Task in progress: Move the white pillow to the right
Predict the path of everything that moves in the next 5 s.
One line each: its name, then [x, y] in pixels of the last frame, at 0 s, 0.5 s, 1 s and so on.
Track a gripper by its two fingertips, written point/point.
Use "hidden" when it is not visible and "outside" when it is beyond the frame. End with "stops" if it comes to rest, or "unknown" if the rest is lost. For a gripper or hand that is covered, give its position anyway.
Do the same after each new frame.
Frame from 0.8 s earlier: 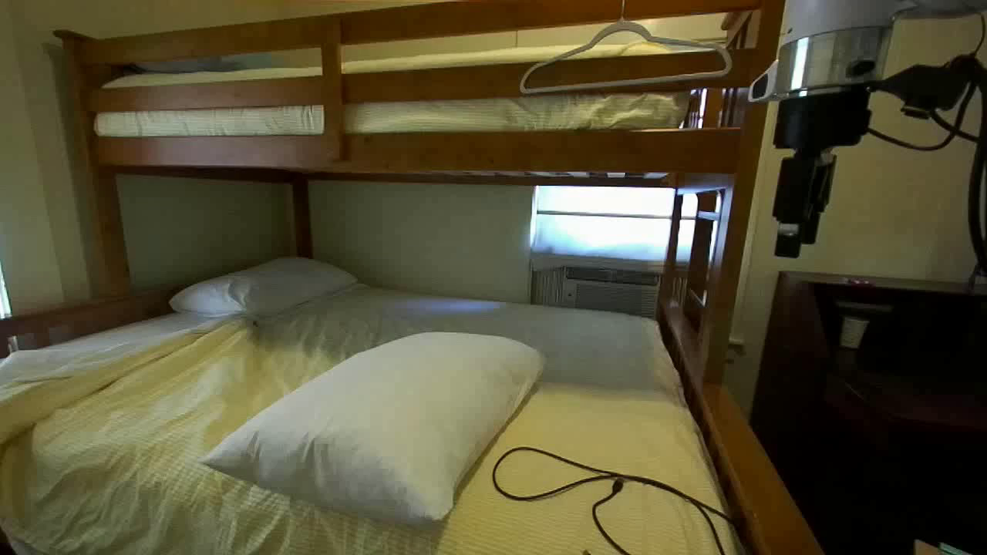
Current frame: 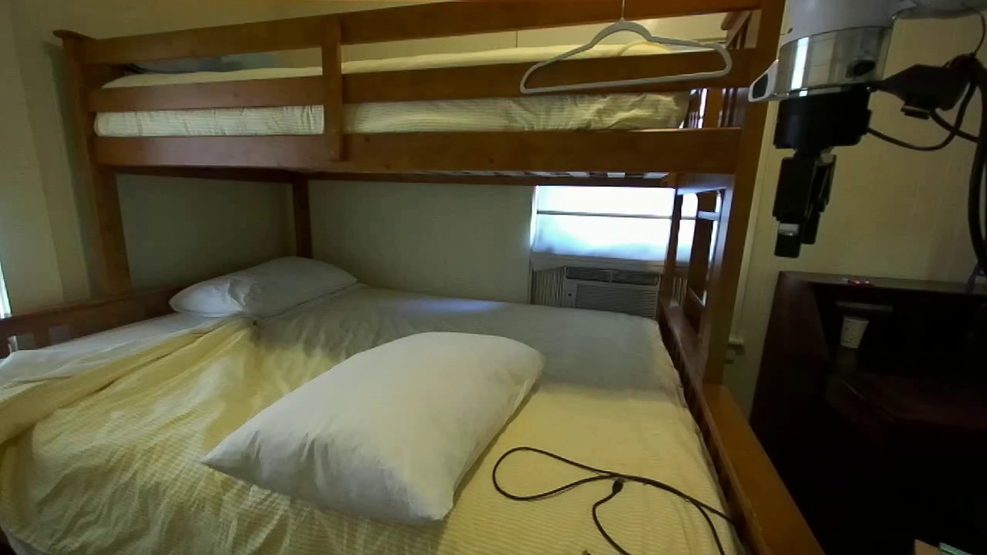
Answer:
gripper: [802, 242]/[784, 254] [706, 278]/[674, 283] [632, 322]/[588, 321] [627, 318]/[580, 317] [579, 365]/[532, 356] [524, 373]/[484, 357] [523, 376]/[484, 358] [503, 397]/[470, 376] [492, 412]/[478, 403] [487, 413]/[487, 413] [499, 393]/[489, 387]

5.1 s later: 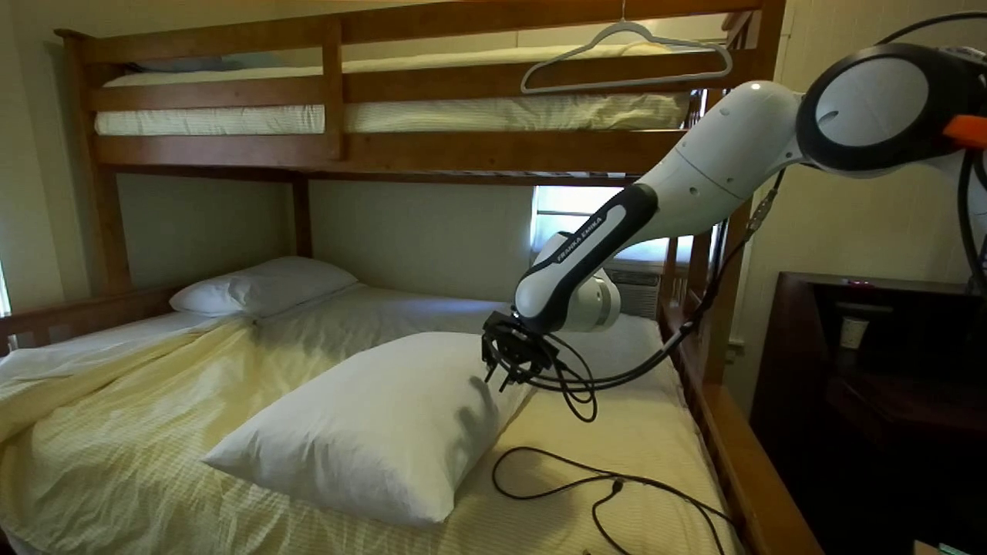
white pillow: [392, 421] [392, 421] [392, 421] [392, 421] [392, 422] [393, 424] [414, 429] [471, 449] [537, 459] [566, 464] [585, 471]
gripper: [501, 389]/[489, 382] [495, 392]/[467, 368] [497, 395]/[465, 367] [479, 403]/[456, 383] [467, 403]/[462, 397] [467, 403]/[466, 403] [506, 389]/[505, 388] [567, 387]/[566, 386] [629, 375]/[628, 374] [629, 385]/[628, 384] [685, 401]/[683, 401]

